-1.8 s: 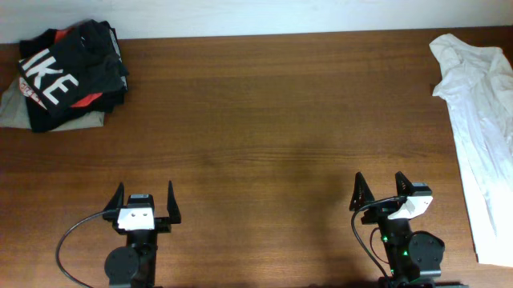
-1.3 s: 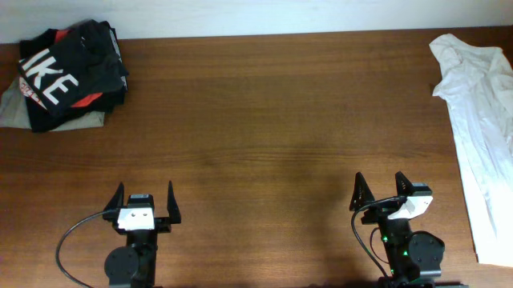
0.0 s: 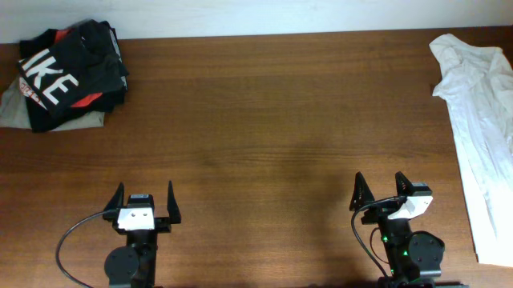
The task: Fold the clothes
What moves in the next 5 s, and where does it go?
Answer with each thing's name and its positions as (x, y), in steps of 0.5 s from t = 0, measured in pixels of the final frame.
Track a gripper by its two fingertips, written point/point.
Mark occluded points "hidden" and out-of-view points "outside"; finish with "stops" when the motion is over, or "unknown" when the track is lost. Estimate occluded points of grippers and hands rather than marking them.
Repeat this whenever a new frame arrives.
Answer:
robot's right gripper: (359, 174)/(397, 173) (359, 174)/(397, 173) (359, 174)/(397, 173) (359, 174)/(397, 173) (359, 174)/(397, 173) (359, 174)/(397, 173) (359, 174)/(397, 173) (359, 174)/(397, 173) (350, 177)/(385, 172) (351, 167)/(389, 146) (416, 43)/(462, 46)

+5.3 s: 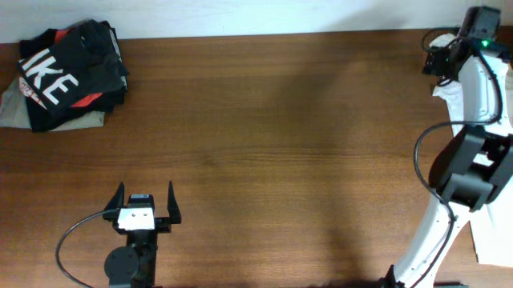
white t-shirt: (489, 141) (489, 141) (489, 141) (465, 138) (252, 119) (247, 122) (241, 125) stops
robot's left gripper: (124, 184)/(169, 183) (124, 184)/(169, 183) (124, 184)/(169, 183) (124, 184)/(169, 183) (124, 184)/(169, 183) (124, 184)/(169, 183) (128, 183)/(172, 183) (138, 182)/(181, 186) (140, 182)/(182, 186) (172, 145)/(208, 163) (174, 150)/(208, 143)
robot's right gripper: (433, 66)/(468, 74) (432, 87)/(448, 93) (438, 90)/(438, 90) (388, 31)/(388, 31) (167, 121)/(169, 120) (323, 99)/(365, 103) (331, 146)/(354, 151) (322, 160)/(341, 163) (334, 160)/(334, 160) (344, 142)/(344, 142) (344, 143)/(344, 143)

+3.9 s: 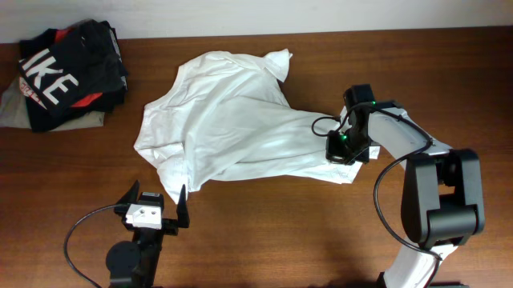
white t-shirt: (240, 126) (240, 126) (241, 126) (241, 126) (241, 126) (241, 126) (241, 126) (244, 123) (257, 140) (271, 170) (286, 80)
robot's left gripper: (139, 182)/(182, 186) (165, 164)/(204, 181) (183, 147)/(216, 143) (146, 136)/(183, 136) (169, 140)/(199, 155) (161, 143)/(187, 155) (164, 143)/(176, 148) (161, 128)/(161, 128) (119, 124)/(119, 124) (12, 168)/(12, 168) outside
robot's right gripper: (332, 161)/(332, 161) (345, 142)/(345, 142) (344, 143)/(344, 143) (344, 143)/(344, 143) (344, 143)/(344, 143) (345, 143)/(345, 143) (345, 143)/(345, 143) (347, 143)/(347, 143) (391, 127)/(391, 127) (482, 123)/(482, 123) outside

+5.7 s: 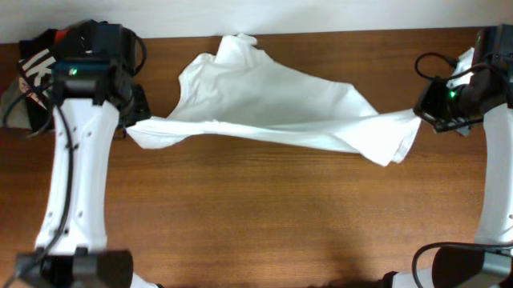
white t-shirt: (271, 107) (268, 140) (269, 157) (269, 157) (269, 157) (269, 157) (269, 157) (269, 158) (269, 158) (270, 156) (273, 153)
robot's left gripper: (121, 121)/(121, 121) (141, 193)/(141, 193) (152, 202)/(152, 202) (163, 157)/(163, 157) (166, 144)/(167, 144) (171, 165)/(185, 162) (191, 188)/(191, 188) (167, 196)/(167, 196) (146, 174)/(146, 174) (192, 174)/(192, 174) (166, 151)/(166, 151)
robot's right gripper: (419, 114)/(419, 115) (416, 182)/(416, 182) (422, 187)/(422, 187) (415, 193)/(415, 193) (409, 177)/(415, 184) (388, 185)/(396, 190) (371, 202)/(371, 202) (372, 203)/(372, 203) (390, 199)/(395, 203) (362, 190)/(364, 191) (370, 171)/(370, 171)

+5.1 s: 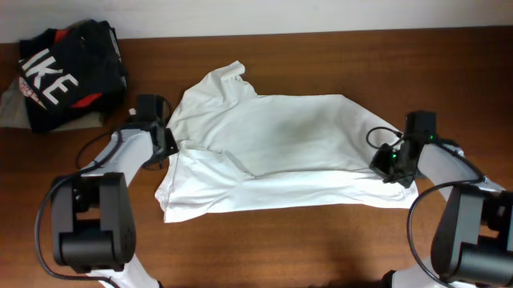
white t-shirt: (274, 152) (274, 152) (276, 153) (280, 155) (284, 157) (286, 158) (287, 158) (290, 160) (293, 162) (297, 171) (297, 185)
robot's left gripper: (156, 152)/(156, 152) (193, 163)/(193, 163) (188, 193)/(188, 193) (147, 188)/(151, 186) (184, 95)/(219, 89) (218, 83)/(247, 88) (221, 83)/(227, 84) (220, 84)/(228, 86) (221, 92)/(221, 92) (207, 119)/(207, 119) (208, 165)/(208, 165)
robot's right gripper: (379, 171)/(380, 171) (385, 177)/(395, 182) (380, 202)/(380, 202) (409, 183)/(416, 189) (389, 148)/(423, 170) (359, 149)/(396, 162) (373, 84)/(410, 93) (370, 110)/(399, 114) (383, 119)/(383, 119) (396, 135)/(396, 135) (399, 156)/(400, 156)

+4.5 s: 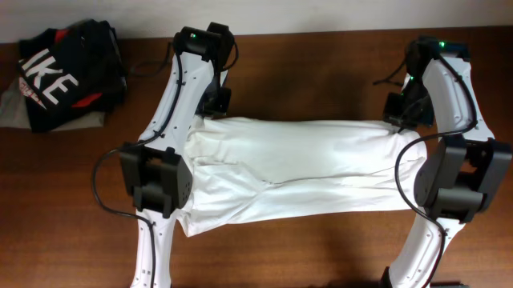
white t-shirt: (297, 170) (297, 184) (296, 191) (295, 191) (286, 189) (243, 177) (230, 174) stops
robot's left gripper: (207, 116)/(207, 116) (209, 162)/(209, 162) (197, 200)/(210, 202) (205, 168)/(227, 171) (212, 182)/(212, 182) (149, 174)/(149, 174) stops
robot's right gripper: (396, 132)/(396, 132) (400, 153)/(400, 153) (382, 169)/(421, 180) (373, 160)/(411, 171) (351, 158)/(386, 166) (333, 148)/(365, 153) (302, 146)/(319, 144) (302, 155)/(324, 153) (327, 170)/(329, 170) (338, 157)/(366, 159) (335, 158)/(349, 159)

